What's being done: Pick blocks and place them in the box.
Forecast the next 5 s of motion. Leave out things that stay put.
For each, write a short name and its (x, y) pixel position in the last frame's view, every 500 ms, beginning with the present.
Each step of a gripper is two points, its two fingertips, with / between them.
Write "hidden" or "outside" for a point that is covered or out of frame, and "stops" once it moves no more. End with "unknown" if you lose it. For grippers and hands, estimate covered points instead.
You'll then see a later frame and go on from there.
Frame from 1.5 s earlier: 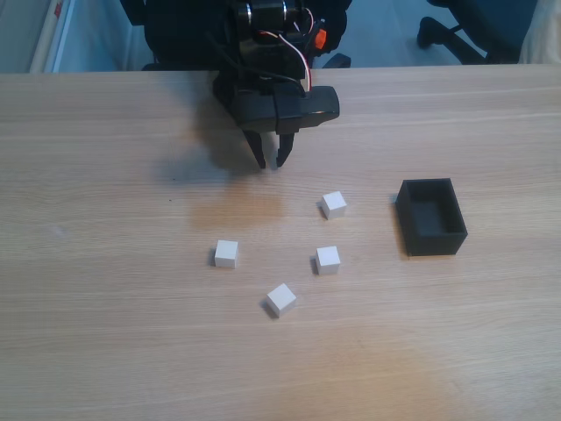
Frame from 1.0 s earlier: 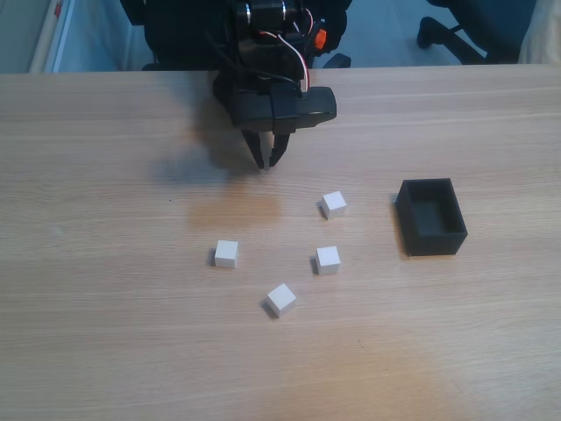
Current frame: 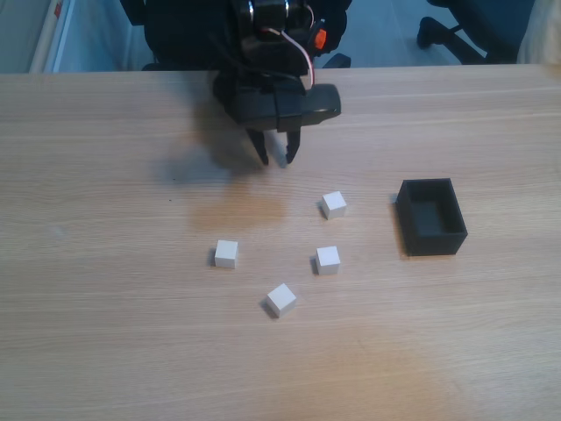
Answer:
white cube: (334, 205) (334, 205) (334, 205) (352, 200) (375, 192) (399, 184) (442, 186) (424, 218) stops
gripper: (267, 162)/(278, 161) (288, 177)/(317, 173) (311, 194)/(343, 189) (321, 210)/(352, 205) (325, 215)/(340, 212) (369, 203)/(379, 200) (437, 197)/(456, 187) (369, 215)/(390, 209) (291, 238)/(324, 238) (310, 257)/(344, 255) (309, 269)/(327, 268)

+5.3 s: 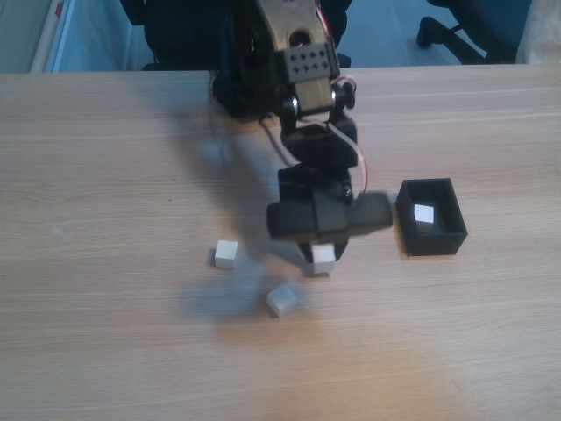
white cube: (323, 258) (397, 209) (434, 188) (421, 203) stops
white cube: (281, 300) (281, 300) (281, 300) (281, 300) (281, 300) (281, 300) (281, 300) (281, 300) (296, 283) (328, 253) (409, 199)
gripper: (318, 266)/(328, 265) (408, 194)/(417, 189) (447, 199)/(469, 186) (377, 213)/(378, 212) (290, 238)/(304, 236) (270, 275)/(295, 273) (258, 296)/(293, 293) (267, 309)/(301, 305) (272, 316)/(283, 314) (323, 262)/(333, 260) (414, 206)/(424, 201)

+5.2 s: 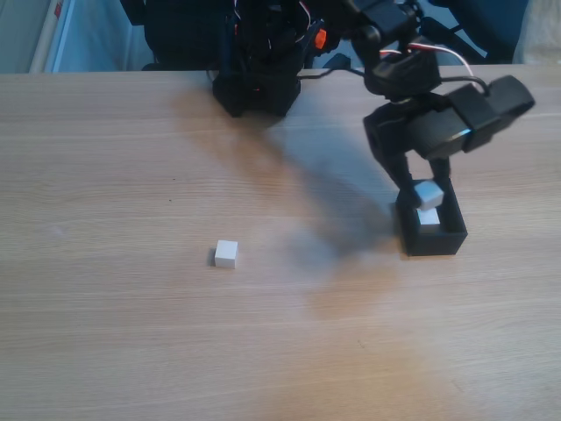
white cube: (428, 195) (439, 225) (442, 232) stops
white cube: (226, 254) (226, 254) (226, 254) (226, 254) (226, 255) (227, 259) (222, 261) (232, 251) (328, 204) (422, 179) (430, 191)
gripper: (426, 207)/(436, 203) (439, 212)/(468, 200) (332, 214)/(332, 214) (235, 227)/(254, 230) (217, 238)/(246, 245) (219, 257)/(248, 262) (209, 267)/(235, 272) (219, 260)/(230, 261) (323, 218)/(333, 216) (443, 180)/(449, 174) (429, 194)/(450, 177)

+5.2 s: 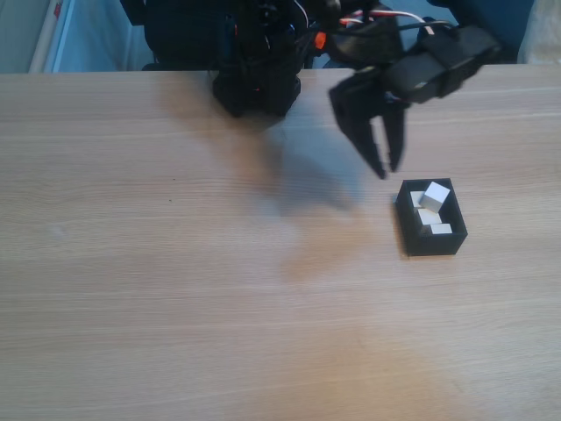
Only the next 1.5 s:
gripper: (390, 180)/(392, 179) (281, 181)/(281, 181) (261, 173)/(261, 173) (260, 172)/(260, 172)

